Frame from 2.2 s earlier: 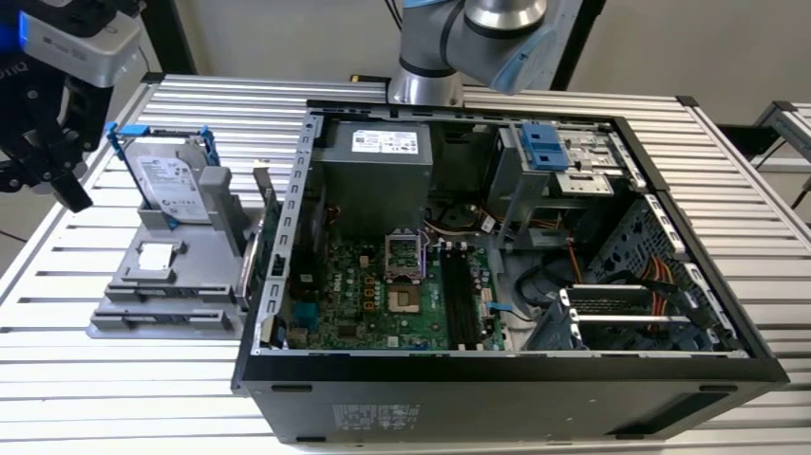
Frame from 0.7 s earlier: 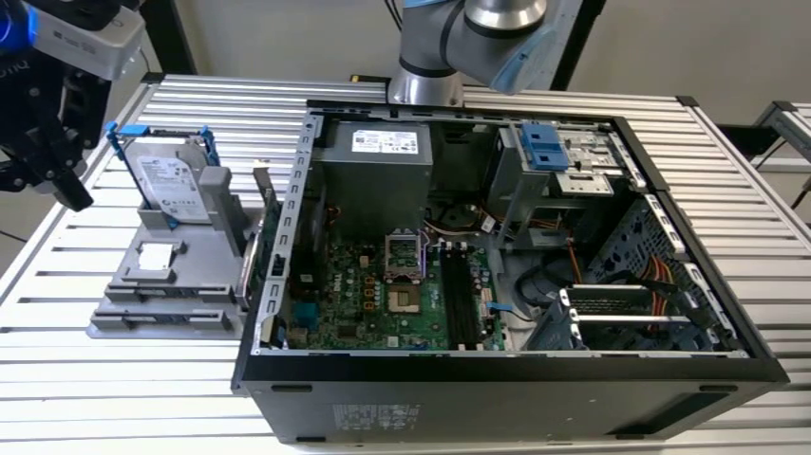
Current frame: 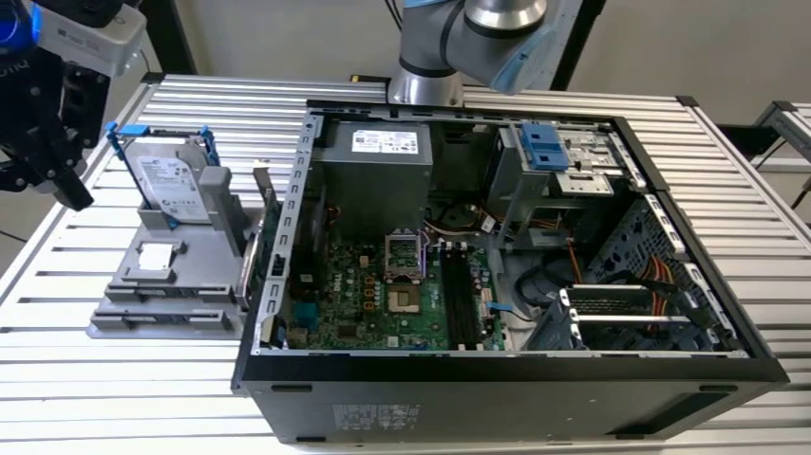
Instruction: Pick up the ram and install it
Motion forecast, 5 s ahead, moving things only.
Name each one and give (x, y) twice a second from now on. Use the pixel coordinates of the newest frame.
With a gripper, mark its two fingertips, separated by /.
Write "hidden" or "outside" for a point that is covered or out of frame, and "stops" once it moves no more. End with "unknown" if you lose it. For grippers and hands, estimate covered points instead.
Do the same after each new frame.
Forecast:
gripper: (79, 201)/(79, 201) (79, 201)/(79, 201) (79, 201)/(79, 201) (79, 201)/(79, 201) (79, 201)/(79, 201) (79, 201)/(79, 201) (80, 199)/(80, 199) (81, 196)/(81, 196) (83, 193)/(83, 193) (84, 189)/(84, 189) (86, 186)/(86, 186)

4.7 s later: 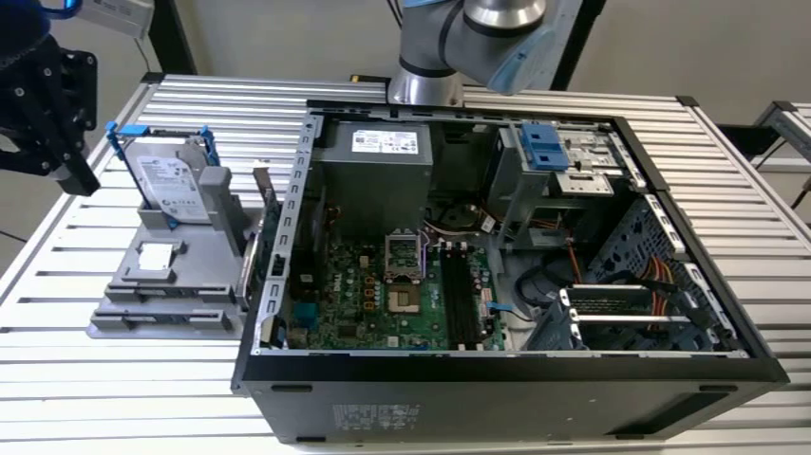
gripper: (85, 188)/(85, 188) (87, 184)/(87, 184) (87, 183)/(87, 183) (87, 183)/(87, 183) (87, 183)/(87, 183) (87, 183)/(87, 183) (87, 183)/(87, 183) (87, 183)/(87, 183) (98, 139)/(58, 210) stops

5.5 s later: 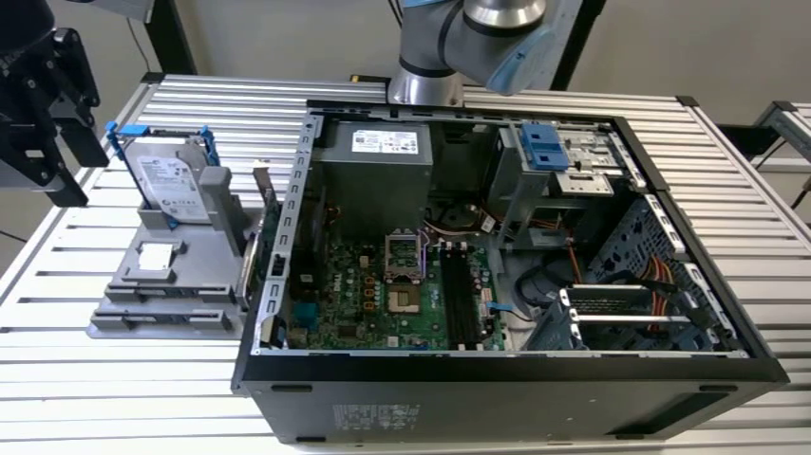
gripper: (98, 139)/(58, 210) (100, 141)/(59, 212) (101, 143)/(60, 214) (102, 143)/(61, 214) (103, 141)/(65, 213) (105, 143)/(67, 215) (106, 145)/(68, 217) (107, 147)/(68, 219) (108, 149)/(69, 221) stops

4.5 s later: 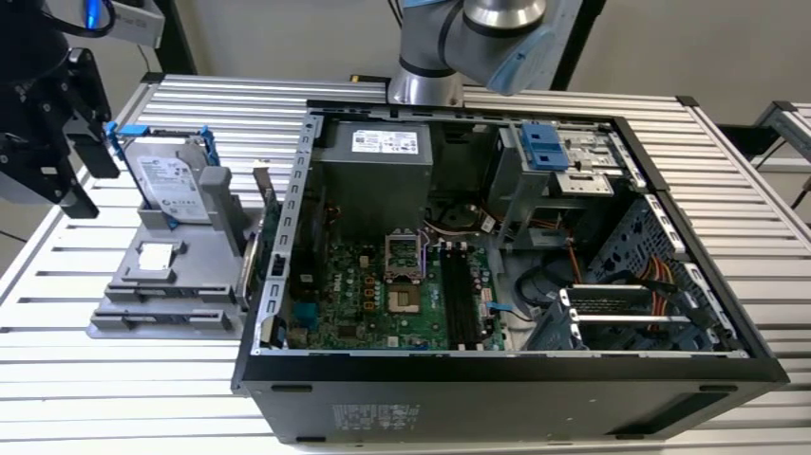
gripper: (109, 151)/(70, 223) (110, 153)/(72, 225) (112, 156)/(74, 228) (113, 158)/(76, 230) (115, 161)/(78, 233) (116, 163)/(79, 235) (117, 166)/(81, 237) (119, 168)/(83, 240) (120, 170)/(85, 242) (122, 173)/(86, 244) (123, 176)/(89, 247)

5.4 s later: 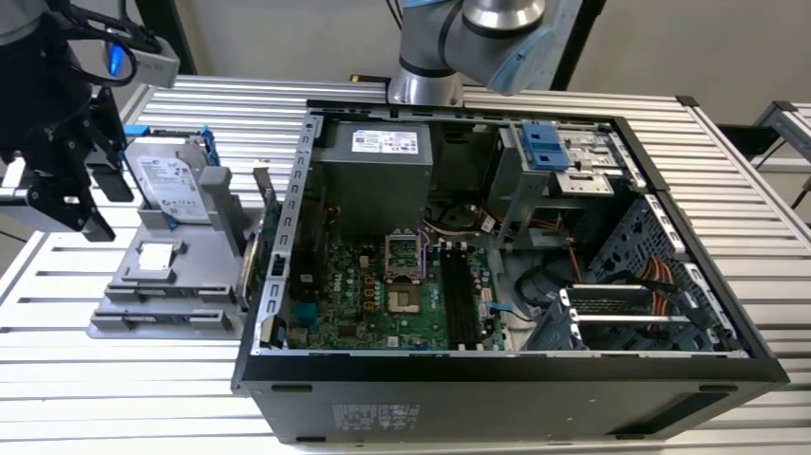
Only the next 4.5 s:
gripper: (123, 176)/(89, 248) (124, 178)/(90, 249) (125, 179)/(91, 250) (126, 181)/(92, 252) (127, 183)/(93, 254) (127, 186)/(93, 257) (126, 189)/(93, 261) (127, 192)/(93, 265) stops

